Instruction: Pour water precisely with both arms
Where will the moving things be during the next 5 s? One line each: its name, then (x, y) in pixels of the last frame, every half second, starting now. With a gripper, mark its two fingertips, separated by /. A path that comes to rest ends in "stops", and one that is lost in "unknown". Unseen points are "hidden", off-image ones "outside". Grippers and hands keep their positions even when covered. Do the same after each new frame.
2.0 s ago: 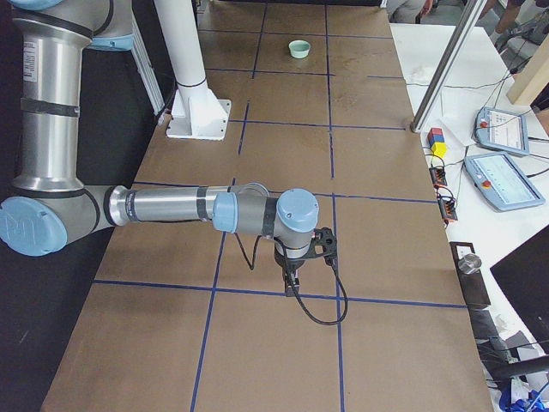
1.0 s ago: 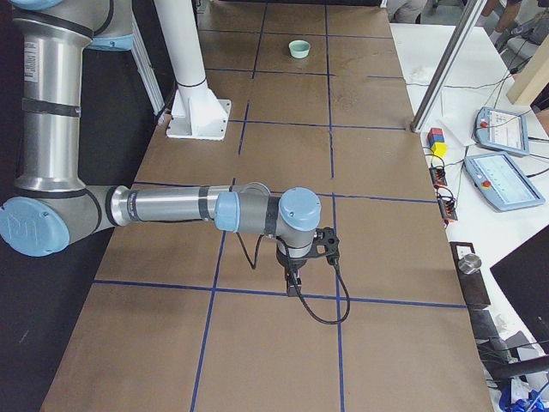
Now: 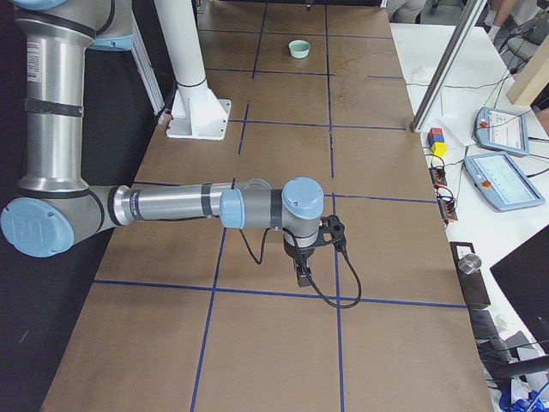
light green bowl: (299, 49) (299, 49) (299, 49) (299, 50) (305, 58) (313, 70) (315, 83) (311, 98) (308, 112) (306, 119) (306, 119)
robot's left gripper: (311, 3)/(309, 10) (307, 25)/(306, 31) (301, 40)/(302, 46) (300, 46)/(300, 49) (302, 50)/(302, 50) (313, 61)/(313, 62) (309, 91)/(309, 91) (304, 111)/(305, 111) (304, 113)/(305, 114) (305, 107)/(307, 112) (302, 74)/(303, 84)
robot's right gripper: (295, 253)/(302, 282) (295, 252)/(302, 281) (295, 251)/(302, 281) (295, 252)/(302, 281) (295, 252)/(302, 281) (295, 252)/(302, 281) (294, 252)/(302, 282) (295, 252)/(302, 281) (295, 252)/(302, 281) (295, 250)/(303, 279) (299, 237)/(307, 266)

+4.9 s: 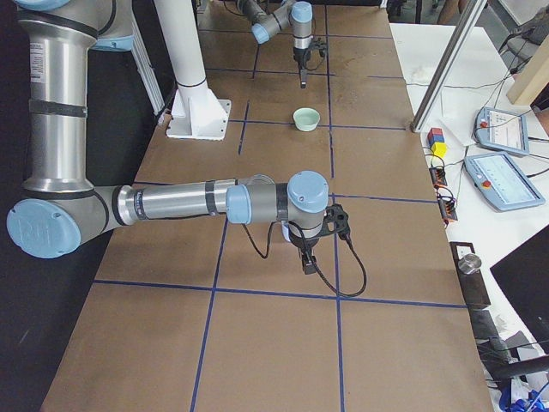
robot's left gripper: (303, 80)/(304, 90) (300, 58)/(299, 67) stops
robot's right gripper: (299, 239)/(307, 268) (301, 208)/(307, 234) (297, 179)/(300, 203) (285, 182)/(286, 205) (280, 195)/(280, 217) (278, 200)/(279, 222) (275, 204)/(275, 225) (275, 215)/(275, 237) (281, 217)/(280, 238) (285, 218)/(284, 239) (286, 219)/(285, 240)

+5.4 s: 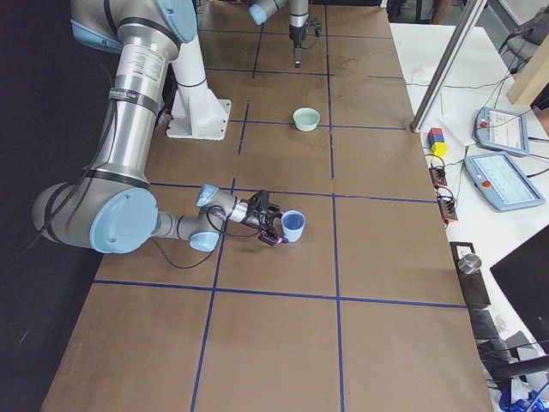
blue cup: (293, 226) (293, 226) (293, 226) (293, 226) (293, 226) (293, 225) (295, 223) (296, 222) (298, 216) (303, 195) (308, 165)
robot's right gripper: (289, 221)/(288, 241) (291, 221)/(290, 241) (292, 222)/(291, 242) (293, 220)/(293, 240) (295, 221)/(294, 240) (297, 221)/(296, 241) (299, 219)/(298, 238) (301, 220)/(300, 236) (303, 210)/(303, 226) (311, 179)/(313, 193) (316, 154)/(319, 166)

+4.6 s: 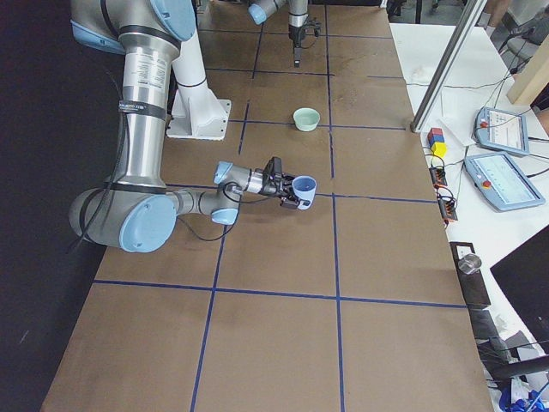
blue cup: (304, 191) (309, 161) (313, 137) (313, 130) (312, 122) (311, 114) stops
robot's right gripper: (312, 175)/(315, 189) (316, 151)/(320, 163) (317, 136)/(321, 146) (316, 132)/(320, 137) (314, 124)/(318, 124) (313, 119)/(318, 116) stops

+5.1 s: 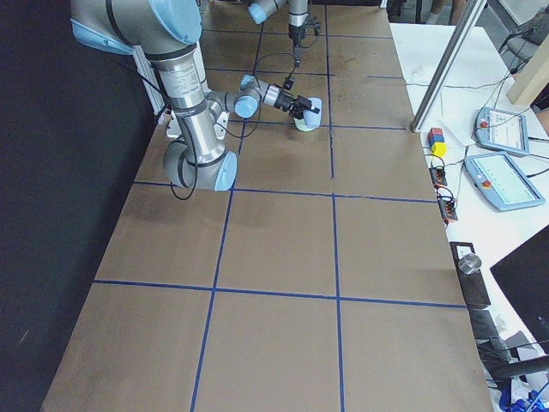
blue cup: (312, 112) (314, 106) (317, 105) (320, 114) (321, 142) (322, 171) (322, 196) (320, 212) (319, 225) stops
robot's right gripper: (314, 120)/(320, 113) (315, 113)/(321, 107) (318, 105)/(323, 106) (323, 110)/(327, 118) (328, 134)/(330, 146) (326, 168)/(328, 183) (324, 199)/(326, 216) (321, 218)/(323, 235) (322, 222)/(323, 239) stops

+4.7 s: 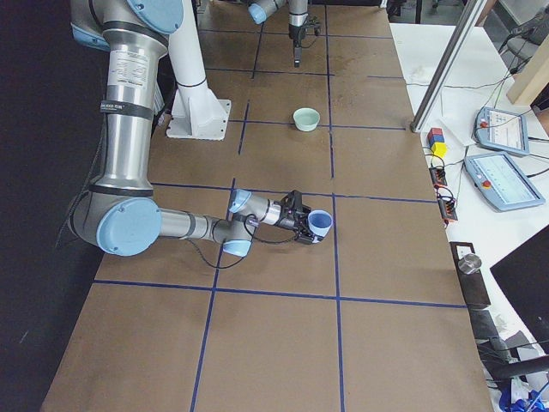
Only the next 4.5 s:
robot's right gripper: (322, 222)/(323, 239) (321, 224)/(323, 241) (321, 224)/(323, 242) (321, 224)/(323, 241) (321, 222)/(323, 243) (322, 220)/(324, 241) (322, 218)/(324, 240) (321, 215)/(324, 237) (319, 206)/(323, 228) (324, 207)/(329, 229)

